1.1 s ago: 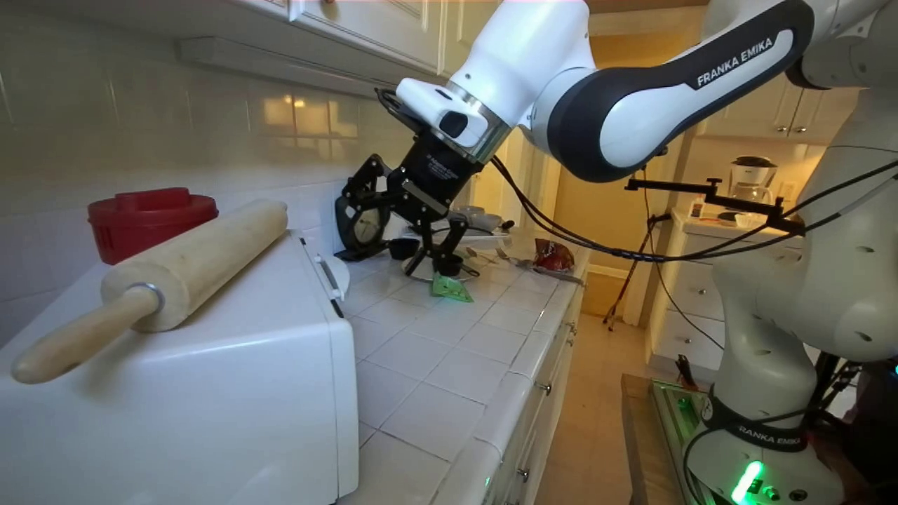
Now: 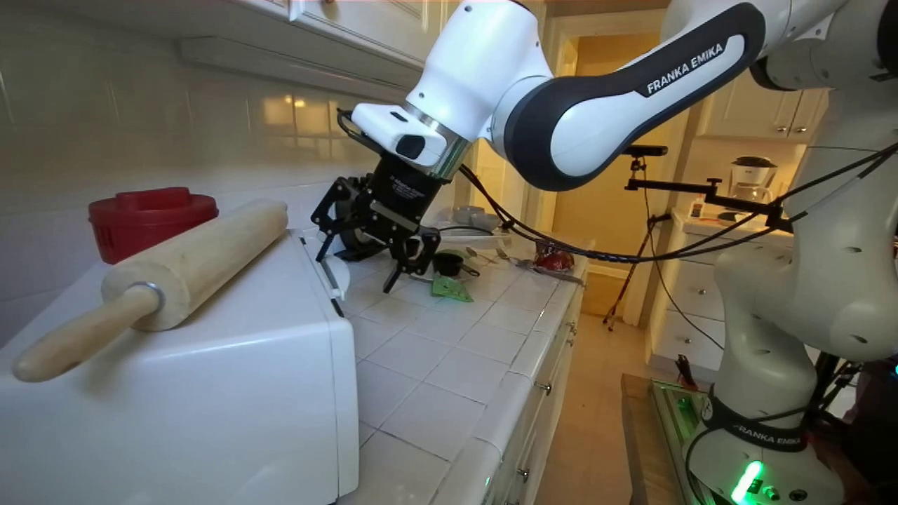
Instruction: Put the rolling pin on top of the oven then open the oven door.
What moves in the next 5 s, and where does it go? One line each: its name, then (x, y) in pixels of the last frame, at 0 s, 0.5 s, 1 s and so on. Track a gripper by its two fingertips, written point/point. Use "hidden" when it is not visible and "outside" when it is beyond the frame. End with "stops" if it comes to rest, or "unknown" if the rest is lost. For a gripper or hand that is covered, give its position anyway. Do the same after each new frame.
glass oven door with white handle: (333, 323) (340, 323) (351, 326) (360, 329) (333, 323) (333, 323) (333, 323) (333, 323) (338, 324) (347, 326) (357, 329)
gripper: (322, 258)/(382, 287) (331, 254)/(389, 281) (354, 260)/(409, 282) (383, 274)/(434, 291) (397, 288)/(446, 302) (390, 294)/(448, 306) (372, 265)/(434, 285) (355, 247)/(416, 273) (343, 261)/(404, 285) (328, 258)/(389, 283) (348, 268)/(408, 287)

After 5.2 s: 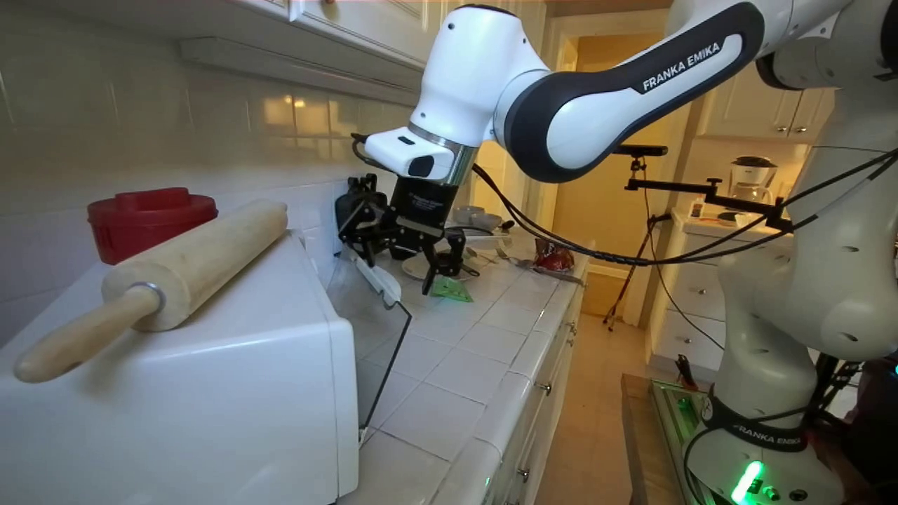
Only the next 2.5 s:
glass oven door with white handle: (361, 330) (376, 343) (391, 357) (396, 375) (398, 383) (398, 383)
gripper: (363, 273)/(421, 289) (393, 284)/(448, 294) (419, 300)/(471, 305) (426, 319)/(476, 322) (414, 290)/(458, 300) (428, 252)/(460, 267)

